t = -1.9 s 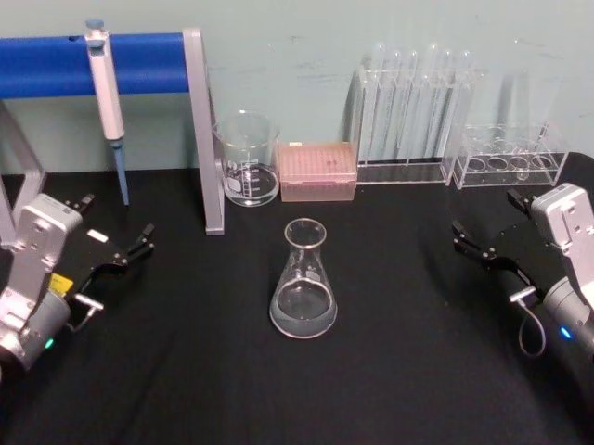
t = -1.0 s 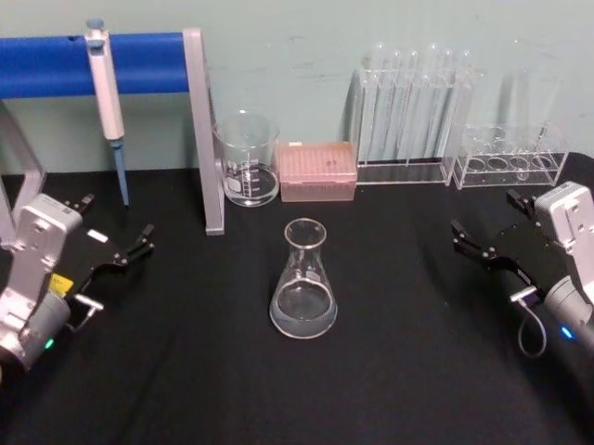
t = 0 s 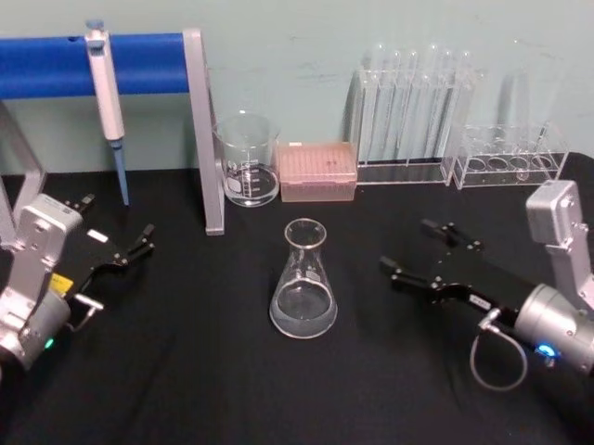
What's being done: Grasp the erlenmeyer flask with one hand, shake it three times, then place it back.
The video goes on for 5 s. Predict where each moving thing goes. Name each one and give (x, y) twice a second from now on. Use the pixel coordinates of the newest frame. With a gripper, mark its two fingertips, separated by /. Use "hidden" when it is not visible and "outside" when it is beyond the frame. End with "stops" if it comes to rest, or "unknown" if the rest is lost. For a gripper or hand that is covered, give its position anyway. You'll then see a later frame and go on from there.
glass erlenmeyer flask: (303, 284) (303, 284) (303, 284) (303, 284) (303, 284) (303, 284) (303, 284) (303, 284) (307, 272) (316, 244) (326, 220)
robot's right gripper: (387, 264)/(426, 228) (342, 280)/(377, 241) (316, 275)/(350, 235) (298, 271)/(330, 230) (282, 269)/(314, 227) (278, 269)/(309, 227) (279, 266)/(307, 229) (286, 256)/(301, 237) (288, 251)/(303, 232) (307, 194)/(325, 177) (323, 152)/(343, 134)

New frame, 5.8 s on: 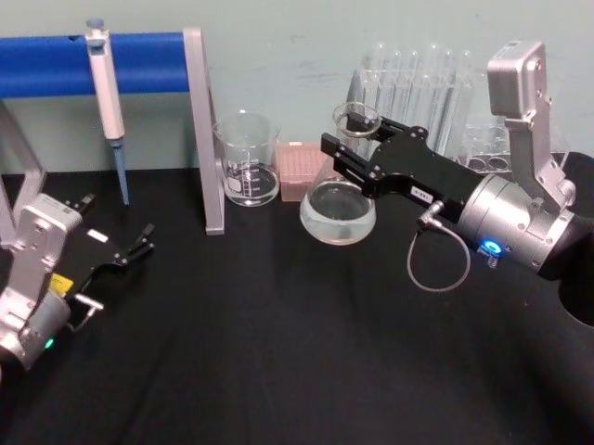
glass erlenmeyer flask: (343, 182) (342, 187) (340, 189) (338, 189) (337, 189) (336, 191) (322, 206) (303, 228) (288, 249) (272, 270) (292, 241)
robot's right gripper: (331, 142)/(353, 125) (330, 148)/(351, 131) (328, 150)/(349, 133) (327, 150)/(347, 133) (325, 149)/(346, 132) (325, 151)/(346, 135) (312, 164)/(332, 146) (277, 197)/(293, 175) (255, 230)/(269, 204) (247, 246)/(259, 218) (263, 208)/(279, 184)

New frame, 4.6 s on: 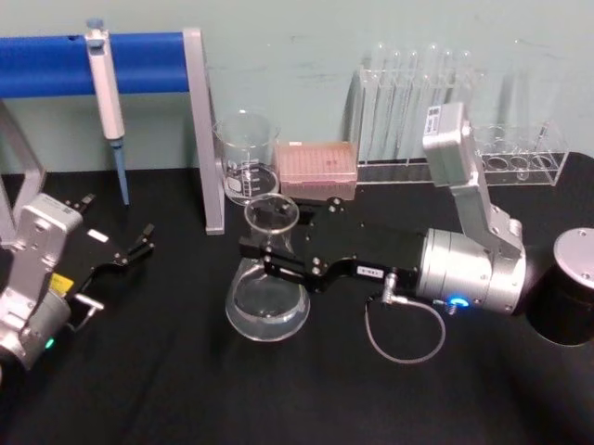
glass erlenmeyer flask: (269, 274) (298, 233) (330, 202) (365, 189) (400, 175) (375, 184) (333, 206) (287, 243) (269, 265) (281, 252) (331, 201)
robot's right gripper: (249, 241)/(261, 213) (273, 196)/(290, 173) (319, 159)/(340, 142) (366, 141)/(389, 127) (391, 137)/(415, 124) (373, 142)/(396, 129) (316, 167)/(337, 150) (264, 211)/(280, 188) (243, 244)/(255, 216) (261, 216)/(276, 192) (323, 160)/(344, 144)

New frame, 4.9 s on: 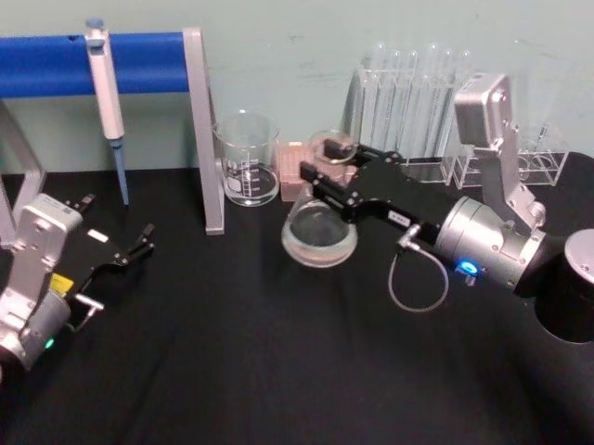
glass erlenmeyer flask: (323, 206) (365, 184) (368, 182) (371, 181) (351, 192) (318, 214) (302, 228) (298, 235) (294, 248) (289, 262) (288, 274)
robot's right gripper: (311, 167)/(331, 150) (357, 144)/(380, 131) (377, 137)/(401, 126) (373, 139)/(397, 127) (341, 154)/(363, 139) (300, 180)/(319, 160) (282, 197)/(299, 174) (281, 200)/(298, 178) (276, 217)/(293, 196) (272, 233)/(288, 213) (270, 245)/(286, 225)

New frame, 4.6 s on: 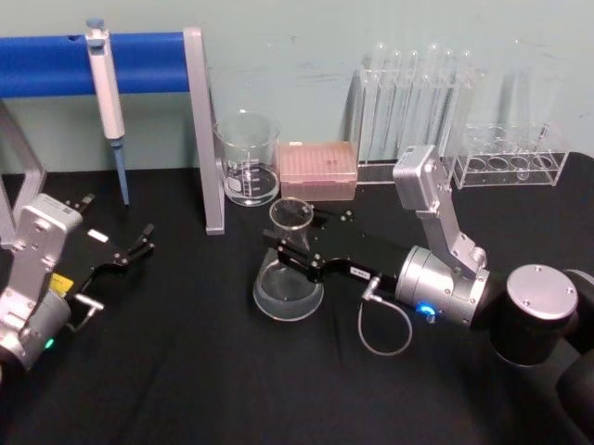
glass erlenmeyer flask: (289, 264) (288, 276) (289, 279) (290, 282) stops
robot's right gripper: (272, 234)/(288, 214) (271, 246)/(286, 227) (273, 250)/(289, 231) (273, 253)/(289, 234) (273, 256)/(289, 237) (273, 256)/(289, 236) (266, 265)/(296, 228) (264, 268)/(298, 226) (284, 276)/(316, 232) (333, 276)/(366, 233) (366, 222)/(410, 192)

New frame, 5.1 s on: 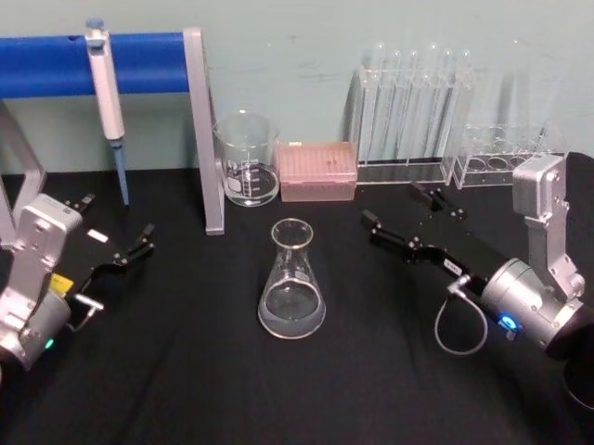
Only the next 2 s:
robot's right gripper: (369, 218)/(415, 190) (383, 219)/(432, 198) (382, 240)/(430, 220) stops

